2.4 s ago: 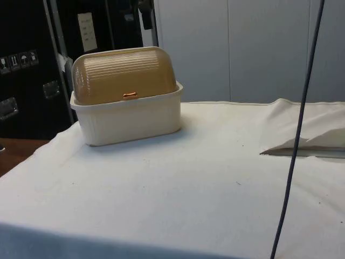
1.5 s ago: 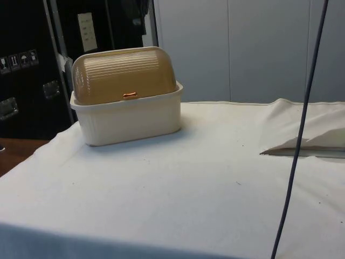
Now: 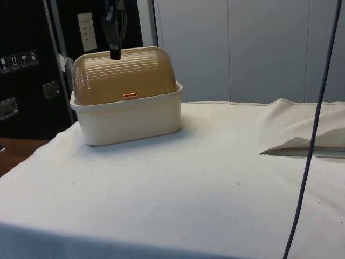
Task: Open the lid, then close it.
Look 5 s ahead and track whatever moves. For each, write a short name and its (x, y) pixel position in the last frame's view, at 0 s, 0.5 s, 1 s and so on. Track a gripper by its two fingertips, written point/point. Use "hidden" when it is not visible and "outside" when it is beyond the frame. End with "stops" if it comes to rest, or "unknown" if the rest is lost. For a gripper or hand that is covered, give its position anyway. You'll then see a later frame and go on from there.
black robot gripper: (115, 59)/(115, 56) (123, 71)/(123, 68) (128, 83)/(128, 80) (127, 91)/(127, 89) (127, 96)/(127, 93) (129, 92)/(129, 90) (130, 91)/(130, 88) (128, 94)/(127, 91) (127, 100)/(127, 96) (130, 106)/(129, 99) (129, 106)/(129, 96)

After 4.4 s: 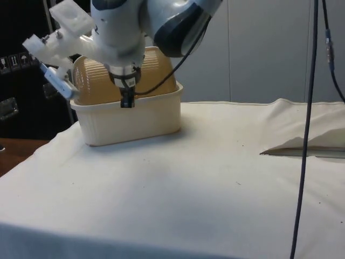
black robot gripper: (130, 106)/(129, 100) (129, 106)/(129, 96) (129, 106)/(129, 94) (128, 107)/(128, 93) (128, 107)/(128, 92) (127, 105)/(127, 90) (125, 105)/(126, 89) (124, 110)/(125, 92) stops

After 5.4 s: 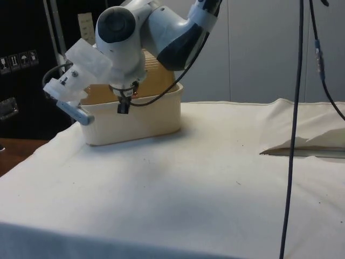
amber translucent box lid: (124, 76) (124, 76) (124, 76) (124, 74) (123, 71) (123, 69) stops
black robot gripper: (123, 111)/(125, 93) (125, 111)/(126, 93) (126, 110)/(127, 93) (127, 105)/(128, 90) (125, 96)/(126, 83) (123, 86)/(124, 76) (122, 75)/(123, 67) (121, 64)/(122, 57) (120, 53)/(120, 47) (122, 46)/(121, 40) (120, 29)/(120, 24)

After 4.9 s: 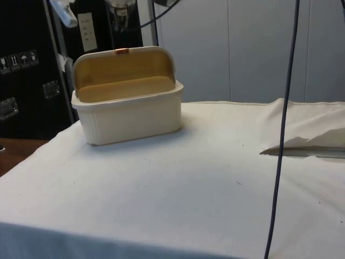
black robot gripper: (121, 32)/(121, 26) (115, 19)/(115, 14) (113, 19)/(113, 14) (111, 18)/(111, 14) (113, 24)/(113, 20) (117, 28)/(117, 24) (121, 31)/(121, 26) (122, 38)/(122, 34) (122, 46)/(121, 42) (121, 51)/(121, 46) (121, 53)/(120, 49)

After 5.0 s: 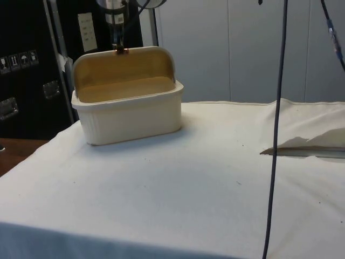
amber translucent box lid: (124, 68) (124, 68) (124, 67) (124, 66) (124, 67) (125, 72) (125, 76) stops
black robot gripper: (121, 53)/(120, 49) (120, 53)/(120, 49) (119, 58)/(119, 54) (118, 62)/(117, 58) (117, 67)/(116, 63) (115, 73)/(115, 70) (115, 79)/(115, 75) (120, 81)/(119, 78) (124, 83)/(124, 80) (129, 87)/(128, 84) (133, 91)/(133, 88)

